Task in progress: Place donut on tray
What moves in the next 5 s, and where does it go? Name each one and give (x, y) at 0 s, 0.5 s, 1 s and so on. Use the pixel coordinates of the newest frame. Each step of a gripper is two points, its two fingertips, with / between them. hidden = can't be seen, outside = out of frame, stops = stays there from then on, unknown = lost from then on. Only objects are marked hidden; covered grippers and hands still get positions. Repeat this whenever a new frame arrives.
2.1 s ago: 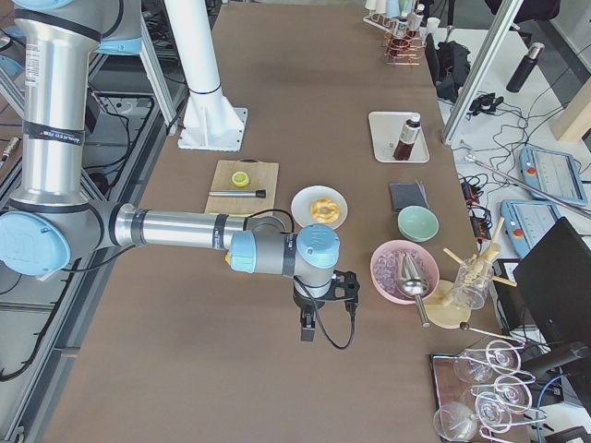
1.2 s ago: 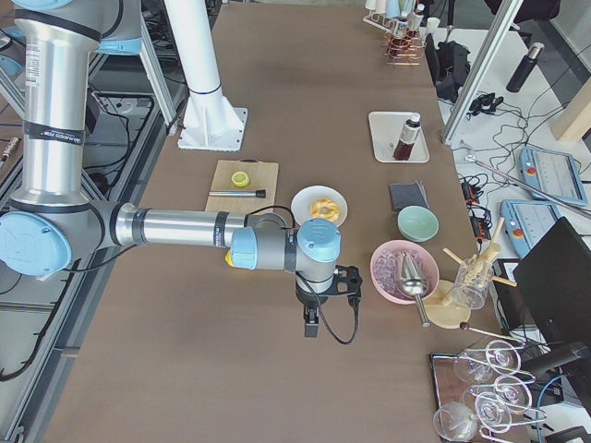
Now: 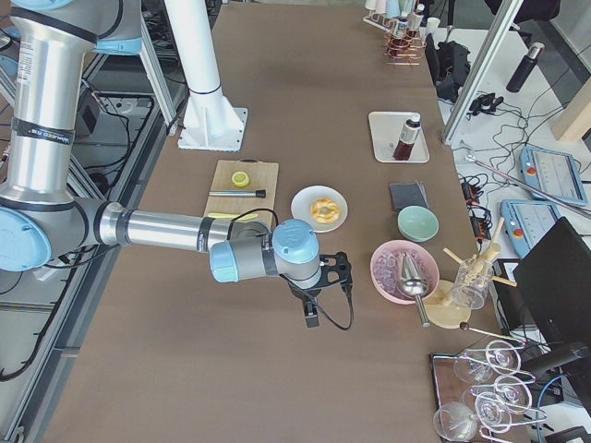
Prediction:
robot's left gripper: outside outside outside outside outside (368, 12)/(368, 15) (366, 29)/(367, 33) stops
robot's right gripper: (309, 287)/(314, 319) (308, 284)/(316, 316) (311, 282)/(319, 313) (315, 278)/(323, 310) (329, 257)/(335, 287) (345, 224)/(347, 251) (340, 201)/(339, 225) (333, 205)/(331, 226) (325, 218)/(323, 238) (322, 229)/(321, 242) (324, 229)/(323, 235)

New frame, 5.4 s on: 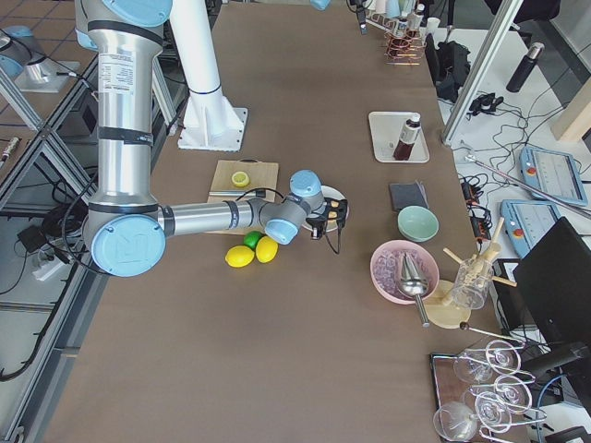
white plate with donut: (319, 209) (328, 182) (337, 156) (341, 128) (335, 94) (330, 74) (328, 69) stops
robot's left gripper: (363, 32)/(363, 35) (363, 32)/(363, 35) (363, 33)/(364, 35) (354, 52)/(355, 53) (351, 54)/(353, 55) (345, 52)/(346, 53) (338, 48)/(339, 49) (332, 53)/(332, 54) (328, 56)/(328, 57) stops
robot's right gripper: (322, 231)/(322, 233) (322, 226)/(322, 227) (325, 194)/(325, 195) (341, 144)/(341, 145) (334, 103)/(334, 104) (320, 84)/(320, 85) (319, 80)/(319, 81) (321, 80)/(320, 80) (323, 79)/(323, 80) (324, 79)/(324, 79) (324, 74)/(323, 79)

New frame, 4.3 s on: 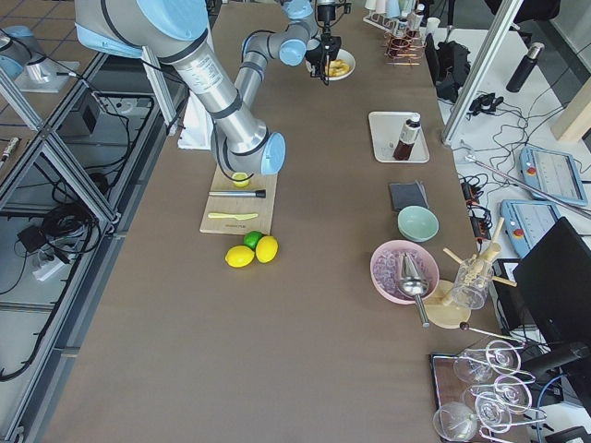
white plate with donut: (331, 65) (330, 65) (332, 66) (335, 69) (359, 81) (382, 93) (401, 107) (396, 122) (395, 126) stops
robot's left gripper: (327, 56)/(327, 56) (327, 55)/(327, 55) (328, 56)/(328, 56) (331, 59)/(332, 59) (349, 71)/(349, 71) (372, 82)/(372, 83) (386, 98)/(387, 98) (381, 112)/(381, 112) (378, 113)/(381, 114) (379, 100)/(389, 104) (375, 73)/(382, 79)
robot's right gripper: (324, 79)/(324, 80) (324, 78)/(324, 79) (325, 64)/(320, 77) (327, 58)/(321, 77) (334, 62)/(327, 81) (338, 67)/(331, 87) (339, 67)/(332, 87) (339, 67)/(332, 87) (339, 68)/(331, 88) (339, 69)/(332, 89) (348, 86)/(341, 104)

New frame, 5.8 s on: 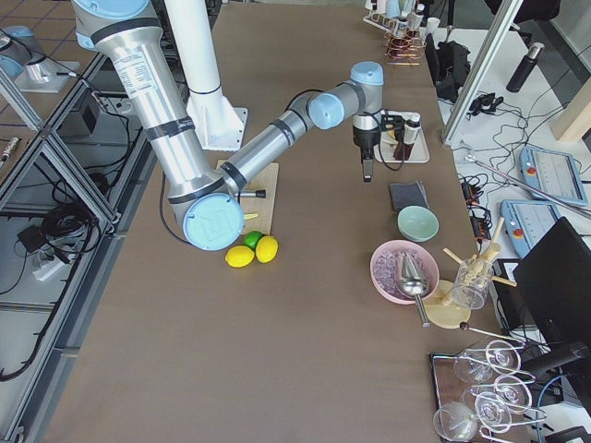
robot's left gripper: outside/(373, 10) outside outside outside stops
robot's right gripper: (365, 164)/(367, 183) (349, 238)/(358, 264) (310, 291)/(315, 324) (304, 309)/(305, 344) (305, 305)/(307, 340) (301, 305)/(302, 341) stops

